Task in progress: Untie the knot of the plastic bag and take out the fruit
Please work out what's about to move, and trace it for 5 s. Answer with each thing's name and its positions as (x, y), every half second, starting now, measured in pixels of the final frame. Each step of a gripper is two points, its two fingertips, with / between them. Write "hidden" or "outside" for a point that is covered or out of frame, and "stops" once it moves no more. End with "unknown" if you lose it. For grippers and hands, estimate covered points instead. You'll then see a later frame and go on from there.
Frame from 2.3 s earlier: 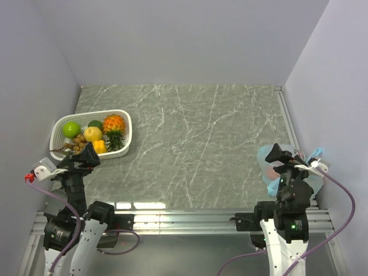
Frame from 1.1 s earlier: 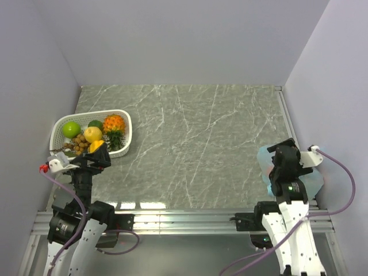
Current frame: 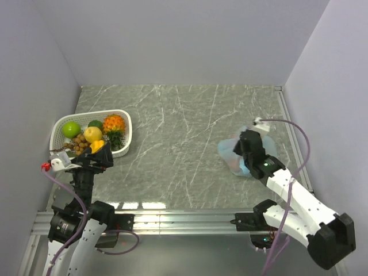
light blue plastic bag: (246, 153) (210, 153) (196, 154) (195, 154) (196, 155) (195, 154) (189, 156) (189, 155) (191, 154) stops
round orange: (237, 164) (208, 166) (197, 167) (196, 167) (195, 167) (190, 166) (185, 169) (184, 169) stops
red strawberry-like fruit: hidden hidden hidden hidden (184, 155) (180, 154) (177, 156) (175, 157) (175, 157) (175, 158) hidden
robot's left gripper: (90, 147)/(108, 142) (123, 146)/(140, 143) (147, 142)/(163, 139) (177, 141)/(193, 142) (183, 150)/(183, 150) (155, 146)/(155, 146) (161, 146)/(161, 146) (158, 147)/(158, 147) (153, 144)/(154, 144) (163, 133)/(177, 134) (187, 144)/(199, 148)
robot's right gripper: (238, 142)/(238, 142) (175, 155)/(188, 152) (202, 128)/(218, 128) (203, 146)/(214, 147) (212, 144)/(212, 144) (235, 143)/(236, 143) (203, 142)/(214, 135) (213, 139)/(213, 139) (236, 133)/(236, 133) (220, 139)/(220, 139) (225, 138)/(225, 138)

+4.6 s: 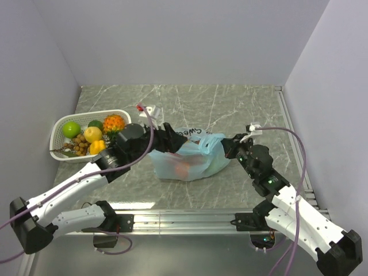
light blue plastic bag: (190, 156) (193, 156) (195, 155) (196, 154) (202, 154) (201, 153) (201, 153) (201, 153) (201, 153) (200, 152) (198, 151)
round orange: (182, 169) (182, 169) (183, 168) (186, 168) (192, 166) stops
red strawberry-like fruit: (175, 158) hidden hidden hidden hidden hidden hidden hidden hidden (179, 147) (179, 147)
light green fruit: hidden (216, 165) (216, 166) (217, 167) (223, 164) (224, 163) (223, 163) hidden hidden (228, 159) hidden
robot's left gripper: (173, 134)/(186, 137) (188, 143)/(200, 147) (197, 135)/(209, 139) (202, 139)/(213, 142) (176, 163)/(184, 164) (161, 159)/(177, 161) (167, 146)/(184, 152) (181, 135)/(198, 143) (186, 137)/(198, 143) (169, 118)/(174, 118) (167, 115)/(184, 116)
robot's right gripper: (222, 138)/(222, 138) (225, 138)/(225, 138) (224, 137)/(224, 137) (222, 136)/(222, 136) (238, 131)/(238, 131) (222, 131)/(235, 130) (213, 148)/(225, 151) (211, 145)/(220, 152) (215, 150)/(215, 150) (226, 171)/(226, 171) (213, 157)/(225, 158)

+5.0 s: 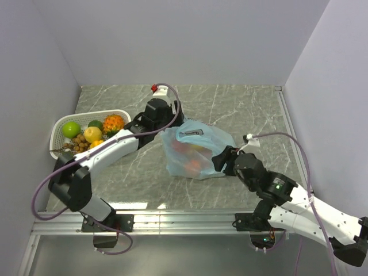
yellow pear-shaped fruit: (199, 150) (199, 147) (197, 146) hidden (195, 145) hidden hidden (192, 150) (193, 152) stops
round orange: (194, 167) (194, 166) (194, 166) (194, 166) (194, 166) (194, 166) (194, 166) (192, 171) (191, 174) stops
orange persimmon with green top: hidden hidden hidden hidden (216, 144) (216, 144) (216, 146) (212, 146) (209, 149) (209, 150) (207, 152)
red strawberry-like fruit: (179, 147) (180, 147) (180, 147) (179, 147) (179, 147) hidden hidden (184, 153) (182, 156) (181, 155) hidden
robot's left gripper: (167, 116)/(183, 116) (173, 124)/(189, 126) (180, 130)/(195, 130) (188, 127)/(201, 125) (180, 126)/(193, 124) (187, 134)/(200, 141) (200, 132)/(211, 137) (176, 164)/(177, 164) (167, 175)/(168, 176) (169, 165)/(179, 168) (183, 148)/(201, 149)
robot's right gripper: (213, 158)/(225, 160) (209, 151)/(223, 145) (204, 153)/(216, 142) (197, 155)/(207, 144) (221, 130)/(221, 130) (226, 129)/(226, 129) (225, 131)/(225, 131) (238, 126)/(238, 126) (237, 136)/(237, 136) (236, 139)/(236, 139) (234, 142)/(234, 142)

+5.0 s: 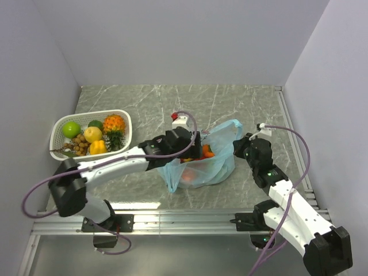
yellow pear-shaped fruit: (190, 154) (192, 152) (194, 151) (192, 149) (181, 128) (142, 110) hidden hidden (70, 136) stops
robot's left gripper: (183, 149)/(201, 150) (182, 152)/(199, 147) (187, 150)/(198, 145) (190, 147)/(202, 148) (174, 120)/(186, 119) (130, 108)/(141, 99) (64, 122)/(71, 109) (58, 136)/(66, 117) (101, 108)/(117, 97) (180, 121)/(196, 127) (191, 144)/(202, 150)
robot's right gripper: (234, 141)/(234, 141) (233, 144)/(233, 144) (232, 146)/(232, 146) (237, 142)/(237, 142) (236, 143)/(236, 143) (230, 147)/(230, 147) (229, 147)/(229, 147) (229, 147)/(229, 147) (231, 146)/(231, 146) stops

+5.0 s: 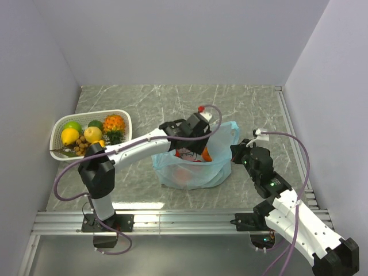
light blue plastic bag: (195, 157) (198, 161) (197, 165) (194, 162) (192, 159) stops
yellow pear-shaped fruit: (70, 136) (70, 136) (70, 136) (70, 136) (70, 136) (70, 136) (70, 136) (70, 136) hidden hidden (62, 139)
round orange: (183, 175) hidden hidden hidden (182, 168) (182, 167) (180, 158) (134, 135) (88, 129) (81, 146) hidden
red fruit with orange tip: (195, 164) hidden hidden hidden (194, 162) (193, 160) (192, 158) stops
robot's left gripper: (191, 145)/(202, 150) (181, 176)/(192, 183) (175, 181)/(192, 189) (170, 182)/(187, 189) (172, 162)/(190, 165) (175, 161)/(188, 163) (177, 149)/(192, 152) (122, 115)/(136, 109) (62, 132)/(70, 119) (64, 138)/(75, 121) (98, 115)/(115, 103)

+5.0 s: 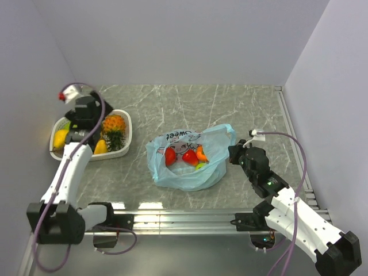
red fruit with orange tip: (190, 158) (190, 158) (191, 159) (191, 159) (189, 157) (185, 150) (173, 129) (136, 111) hidden (109, 131) hidden
orange persimmon with green top: (202, 154) (202, 154) (202, 154) (202, 156) (202, 155) (198, 155) (188, 157) (193, 155) stops
red strawberry-like fruit: (170, 156) (170, 156) (170, 158) hidden hidden (172, 161) (174, 164) hidden hidden (177, 163) (177, 162)
light green fruit: (201, 167) (201, 167) (201, 167) (201, 168) (201, 168) (199, 169) (188, 168) (191, 165) hidden hidden hidden
robot's left gripper: (88, 118)/(104, 105) (160, 130)/(179, 131) (178, 151)/(196, 153) (179, 157)/(197, 160) (183, 154)/(195, 156) (180, 148)/(193, 151) (175, 130)/(186, 132) (136, 109)/(149, 105) (98, 123)/(111, 117) (94, 137)/(112, 129) (113, 127)/(133, 121)
robot's right gripper: (229, 146)/(229, 146) (232, 145)/(232, 145) (232, 147)/(232, 147) (232, 149)/(232, 149) (231, 149)/(231, 149) (231, 150)/(231, 150) (231, 149)/(231, 149) (239, 145)/(239, 145) (241, 145)/(241, 145) (240, 144)/(240, 144) (238, 143)/(238, 143)

